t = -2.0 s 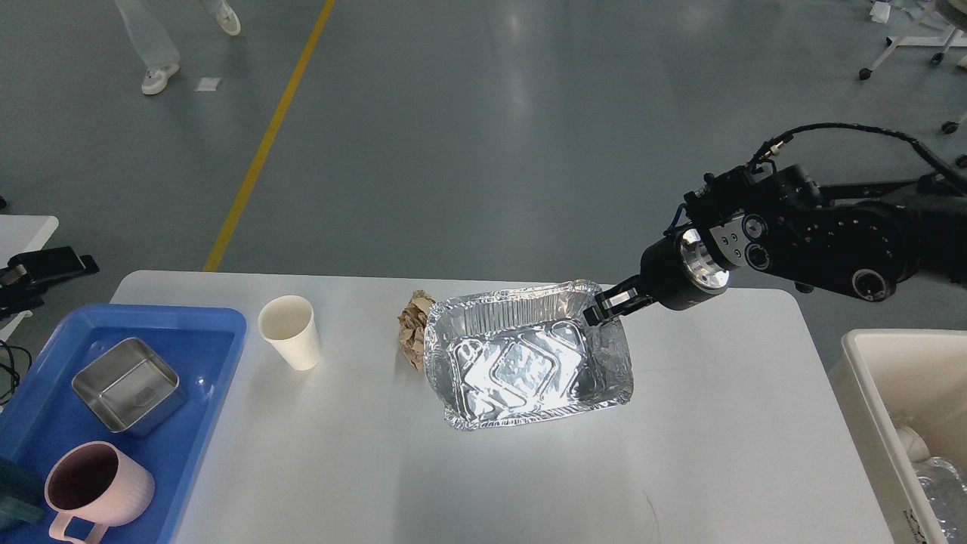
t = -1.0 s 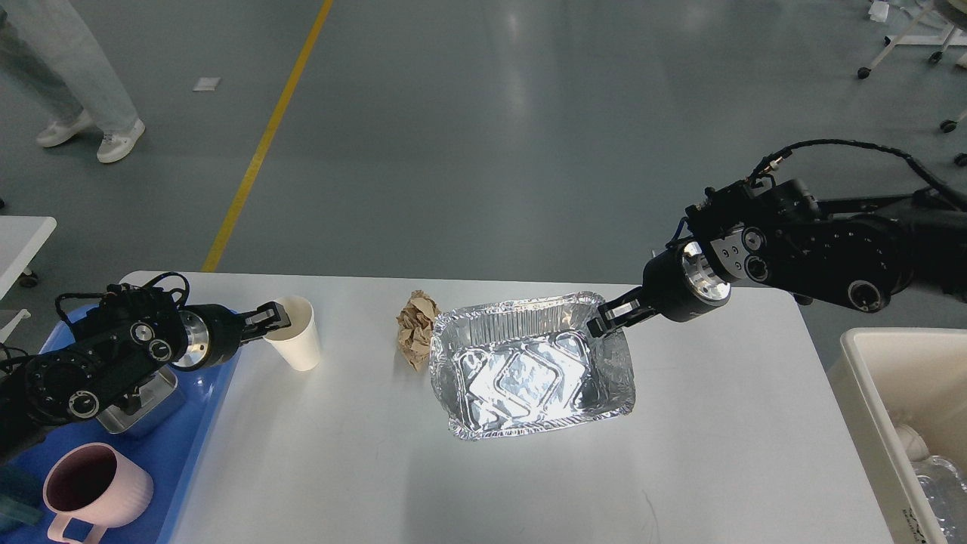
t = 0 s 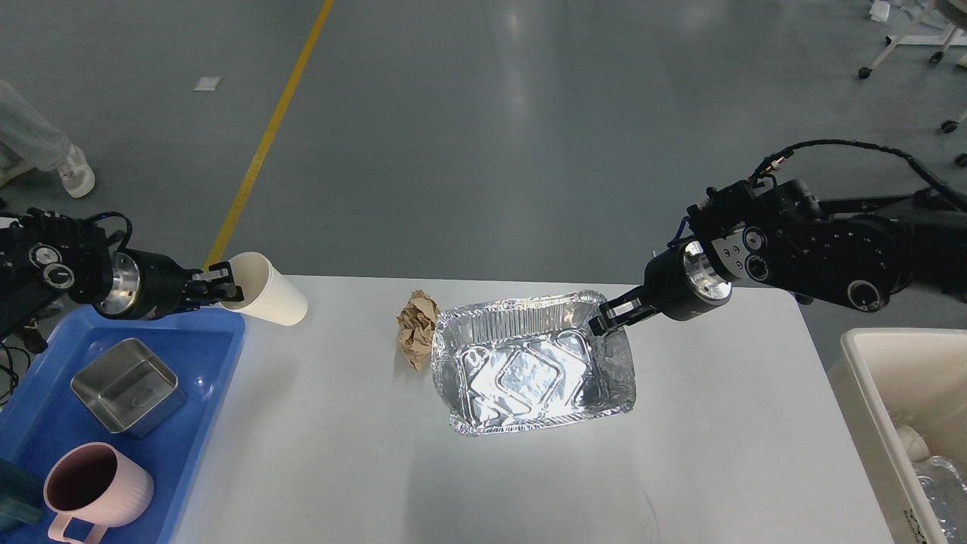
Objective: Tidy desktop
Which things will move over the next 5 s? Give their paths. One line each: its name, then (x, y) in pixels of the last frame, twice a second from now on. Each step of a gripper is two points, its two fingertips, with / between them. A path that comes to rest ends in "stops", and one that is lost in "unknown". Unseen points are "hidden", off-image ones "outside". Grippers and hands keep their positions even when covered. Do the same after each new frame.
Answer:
aluminium foil tray: (533, 364) (526, 362) (521, 359) (520, 355) (517, 352) (515, 352) (517, 351) (517, 346) (516, 349) (520, 356) (519, 361)
white paper cup: (264, 290) (276, 158) (390, 151) (495, 239) (547, 294) (539, 322) (536, 327) (536, 324) (538, 330) (541, 342) (540, 348)
robot's left gripper: (237, 286)/(235, 287) (201, 159)/(199, 159) (406, 146)/(404, 146) (519, 242)/(517, 241) (526, 276)/(523, 274) (541, 292)/(508, 276) (499, 202)/(462, 202) (348, 156)/(317, 172) (268, 276)/(231, 284) (174, 315)/(123, 320) outside
robot's right gripper: (588, 328)/(588, 328) (583, 325)/(583, 325) (575, 320)/(575, 320) (576, 315)/(576, 315) (570, 313)/(570, 313) (571, 310)/(571, 310) (573, 309)/(573, 309) (576, 304)/(576, 304) (572, 310)/(572, 310) (577, 319)/(577, 319) (574, 324)/(574, 324)

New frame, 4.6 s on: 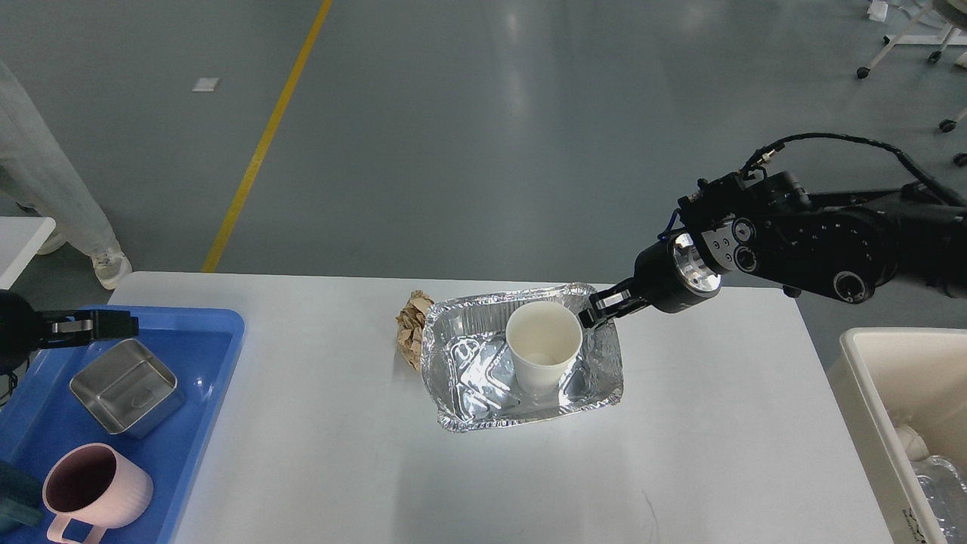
crumpled brown paper: (419, 329) (419, 329) (419, 329) (419, 329) (419, 329) (419, 329) (419, 329) (421, 330) (429, 333) (405, 332) (289, 258)
robot's left gripper: (136, 322)/(81, 328) outside outside (98, 231)/(39, 240) (277, 252)/(234, 264) (368, 301)/(329, 310) (407, 318)/(369, 328) (416, 329)/(410, 331) (429, 344)/(429, 344) (386, 335)/(386, 335) (268, 267)/(268, 267)

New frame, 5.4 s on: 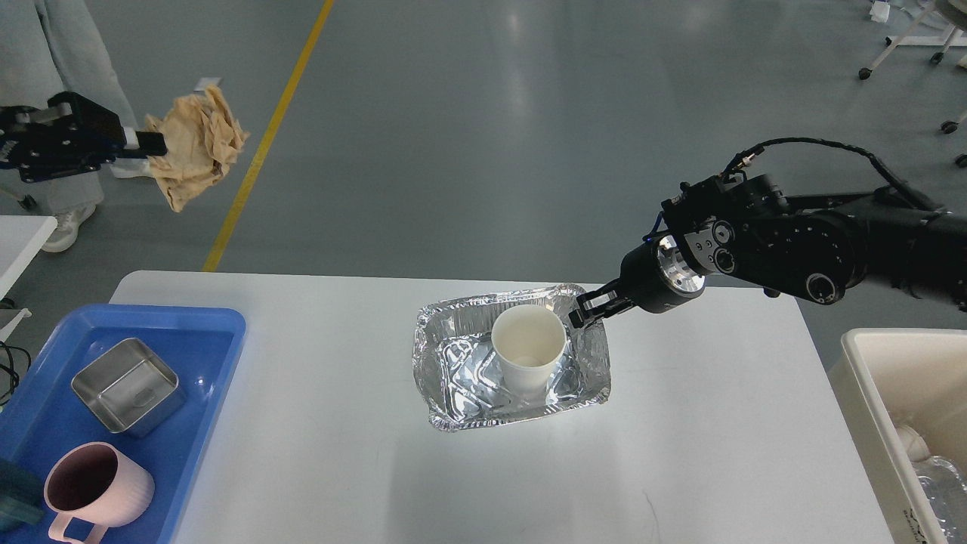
aluminium foil tray: (512, 358) (503, 348) (494, 339) (488, 325) (494, 312) (493, 303) (479, 305) (484, 309) (509, 293) (651, 249) (801, 289)
white paper cup: (527, 348) (518, 337) (508, 330) (503, 316) (509, 303) (508, 294) (514, 293) (517, 300) (543, 287) (689, 254) (847, 302)
crumpled brown paper: (196, 145) (214, 112) (352, 213) (397, 236) (426, 257) (433, 288) (447, 294) (453, 316) (480, 300) (629, 241) (785, 277)
robot's left gripper: (171, 147)/(171, 147) (188, 105)/(188, 106) (339, 217)/(338, 217) (376, 231)/(375, 231) (404, 248)/(403, 248) (416, 279)/(415, 279) (441, 288)/(428, 289) (428, 277)/(407, 279) (387, 202)/(367, 211) (288, 122)/(275, 144) (196, 92)/(195, 124)
robot's right gripper: (569, 321)/(569, 321) (561, 314)/(561, 314) (553, 305)/(553, 305) (546, 297)/(546, 297) (562, 287)/(562, 287) (560, 282)/(560, 282) (542, 283)/(542, 283) (548, 284)/(548, 284) (580, 284)/(580, 284) (719, 273)/(719, 273) (890, 342)/(890, 342)

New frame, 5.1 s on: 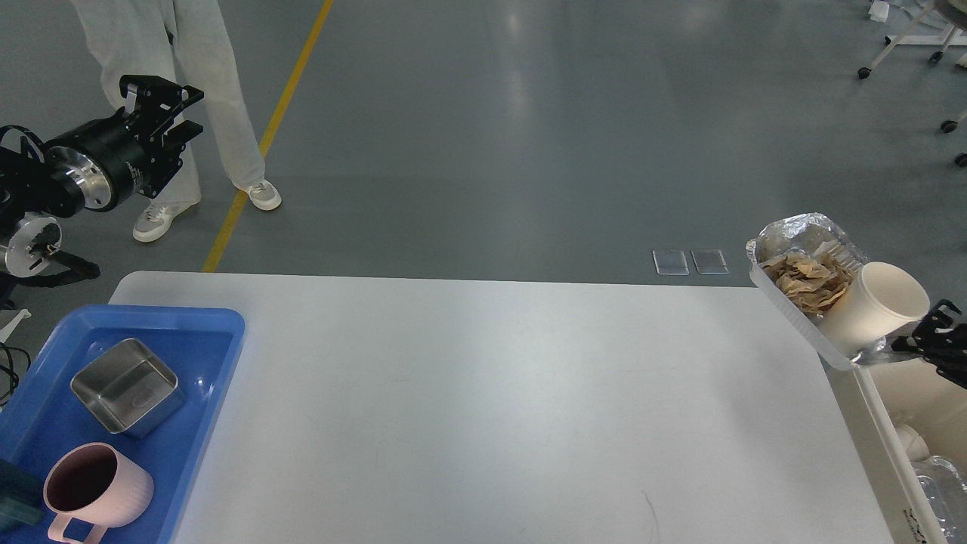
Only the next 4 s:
aluminium foil tray: (823, 295) (936, 385) (961, 415) (947, 481) (943, 489) (943, 488) hidden hidden hidden
white paper cup: (870, 310) (960, 419) hidden hidden hidden hidden hidden hidden hidden
crumpled brown paper: (808, 283) (925, 367) (956, 408) (937, 481) hidden hidden hidden hidden hidden
robot's left gripper: (189, 93)/(190, 126) (164, 81)/(180, 136) (148, 82)/(177, 146) (164, 76)/(192, 143) (160, 77)/(207, 138) (169, 109)/(222, 164) (159, 116)/(215, 169) (137, 110)/(203, 159) (147, 124)/(212, 171)
robot's right gripper: (906, 355)/(906, 355) outside outside outside outside (923, 223)/(897, 278) (799, 148)/(752, 195) (693, 142)/(642, 189) (669, 202)/(631, 250)

